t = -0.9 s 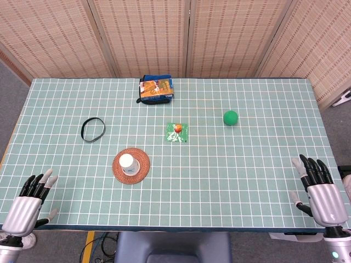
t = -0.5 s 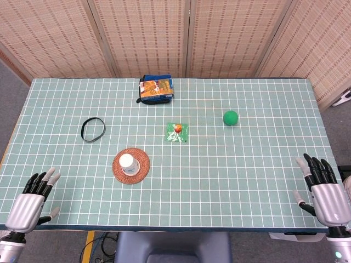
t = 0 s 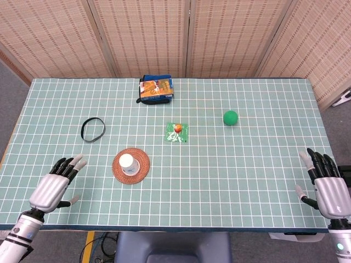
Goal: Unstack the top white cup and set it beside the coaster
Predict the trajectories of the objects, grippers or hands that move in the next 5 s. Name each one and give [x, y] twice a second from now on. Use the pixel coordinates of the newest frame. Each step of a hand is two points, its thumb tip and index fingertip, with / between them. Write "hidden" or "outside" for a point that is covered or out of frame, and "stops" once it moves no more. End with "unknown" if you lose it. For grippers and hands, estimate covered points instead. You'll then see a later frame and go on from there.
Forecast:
white paper cup: [129, 164] [129, 164] [129, 164] [129, 164] [129, 164] [129, 164] [129, 164] [129, 164] [124, 162] [110, 160] [99, 164]
left robot hand: [78, 196]/[86, 162] [107, 180]/[120, 150] [118, 176]/[132, 148] [123, 175]/[135, 151] [122, 173]/[134, 152] [123, 170]/[133, 153] [124, 169]/[132, 154] [124, 170]/[132, 154] [119, 169]/[128, 152] [106, 167]/[113, 149] [94, 170]/[100, 152]
right robot hand: [297, 185]/[301, 152] [298, 180]/[303, 148] [304, 179]/[309, 145] [306, 178]/[313, 144] [306, 178]/[313, 145] [306, 178]/[313, 144] [307, 178]/[314, 144] [307, 177]/[314, 144] [307, 177]/[314, 144] [305, 179]/[312, 145] [301, 181]/[306, 148]

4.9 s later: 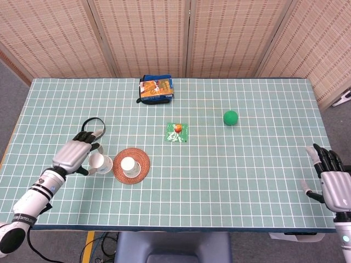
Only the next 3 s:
white paper cup: [100, 163] [95, 165] stops
left robot hand: [95, 169]/[102, 152] [89, 171]/[94, 154] [89, 173]/[93, 157] [91, 173]/[97, 149] [88, 174]/[95, 144] [64, 183]/[66, 149] [38, 193]/[31, 160]
right robot hand: [302, 180]/[307, 147] [298, 182]/[301, 149] [297, 182]/[300, 150] [298, 182]/[302, 149] [298, 181]/[302, 149] [296, 184]/[299, 150] [290, 186]/[291, 153]

